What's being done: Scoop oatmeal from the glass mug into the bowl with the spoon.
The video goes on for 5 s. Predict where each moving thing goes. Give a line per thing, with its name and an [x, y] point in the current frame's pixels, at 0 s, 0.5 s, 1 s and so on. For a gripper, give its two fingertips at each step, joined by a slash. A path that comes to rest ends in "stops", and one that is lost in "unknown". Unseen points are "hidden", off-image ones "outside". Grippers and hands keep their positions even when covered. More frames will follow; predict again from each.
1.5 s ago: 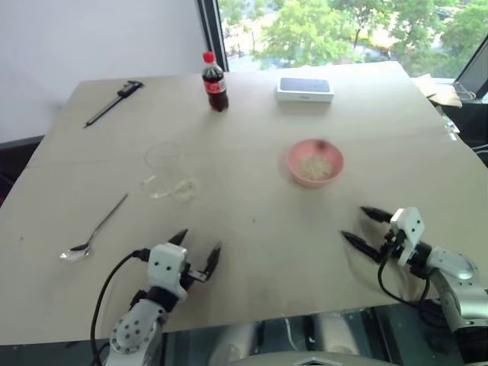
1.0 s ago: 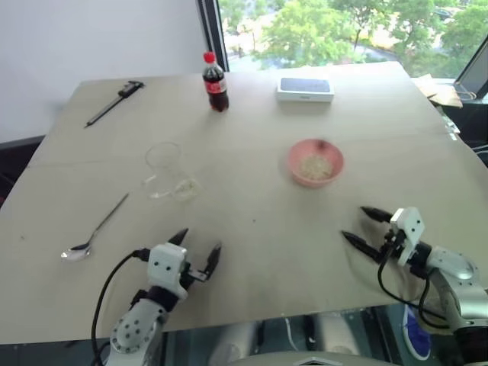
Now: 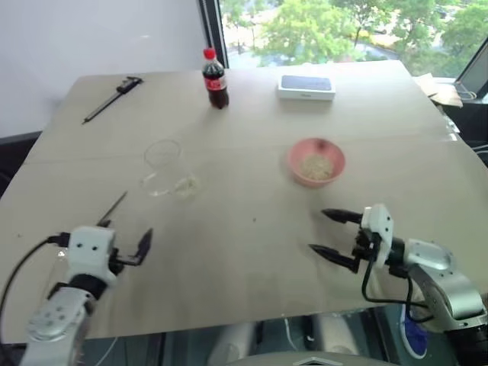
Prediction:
metal spoon: [94, 232] [91, 239] [87, 246] [93, 270] [166, 267] [219, 210] [242, 202] [243, 202] [249, 198] [252, 195] [253, 193]
glass mug: [171, 173] [165, 175] [158, 177] [156, 178] [165, 172] [165, 172] [159, 172] stops
left gripper: [110, 220]/[151, 228] [102, 231]/[130, 236] [93, 242]/[108, 245] [95, 267]/[100, 268] [167, 262]/[171, 265] [217, 207]/[222, 211] [239, 203]/[242, 205] [240, 201]/[244, 204] [149, 201]/[171, 201] [111, 194]/[138, 192] [114, 186]/[140, 185]
right gripper: [308, 245]/[321, 210] [300, 244]/[311, 207] [292, 244]/[302, 203] [286, 242]/[294, 199] [275, 220]/[286, 188] [237, 196]/[258, 186] [230, 184]/[250, 181] [242, 175]/[248, 175] [253, 168]/[259, 168] [259, 164]/[264, 164] [260, 163]/[265, 162]

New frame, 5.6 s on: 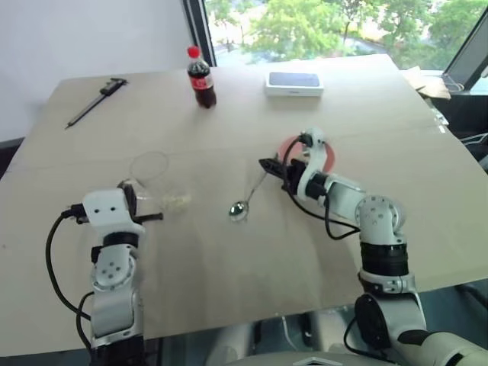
metal spoon: [252, 191] [246, 146] [238, 103] [235, 121] [232, 139] [232, 152] [233, 160] [241, 156] [250, 144] [260, 125] [271, 118]
glass mug: [159, 183] [185, 172] [206, 150] [214, 151] [223, 152] [227, 156] [228, 161] [230, 162] [230, 161] [232, 158] [241, 156]
left gripper: [124, 182]/[130, 184] [156, 158]/[161, 161] [184, 124]/[188, 128] [195, 122]/[198, 127] [206, 120]/[208, 126] [214, 123]/[215, 129] [220, 129]/[221, 134] [220, 130]/[221, 136] [216, 132]/[218, 137] [210, 134]/[213, 138] [215, 136]/[220, 140]
right gripper: [258, 160]/[264, 160] [250, 111]/[256, 110] [237, 63]/[244, 61] [229, 90]/[234, 86] [221, 117]/[224, 111] [222, 131]/[225, 125] [231, 135]/[235, 131] [248, 131]/[252, 129] [264, 120]/[269, 119] [277, 96]/[283, 96] [291, 89]/[296, 89]

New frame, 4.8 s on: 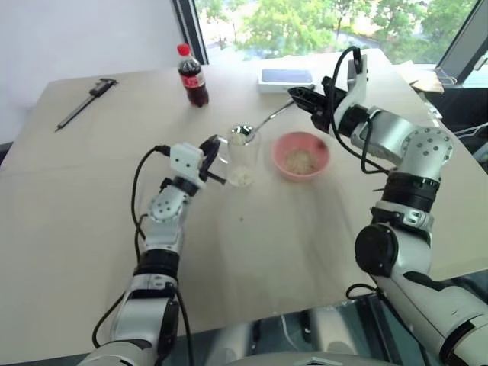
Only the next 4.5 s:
metal spoon: [268, 119] [274, 116] [295, 111] [315, 106] [322, 117] [314, 116] [274, 97] [244, 135] [231, 162] [228, 168]
glass mug: [241, 156] [242, 156] [240, 157] [239, 159] [232, 161] [226, 162] [225, 164] [224, 167] [222, 169] [220, 170]
left gripper: [216, 135]/[220, 140] [215, 137]/[220, 142] [214, 139]/[218, 144] [212, 141]/[216, 146] [205, 143]/[210, 148] [198, 147]/[203, 151] [197, 149]/[202, 153] [196, 152]/[201, 156] [194, 154]/[199, 158] [184, 159]/[197, 163]
right gripper: [288, 90]/[294, 89] [294, 88]/[300, 88] [316, 86]/[322, 85] [338, 83]/[344, 82] [336, 95]/[341, 93] [313, 96]/[317, 91] [287, 63]/[293, 61] [253, 102]/[260, 100] [250, 90]/[258, 89] [263, 77]/[272, 76]

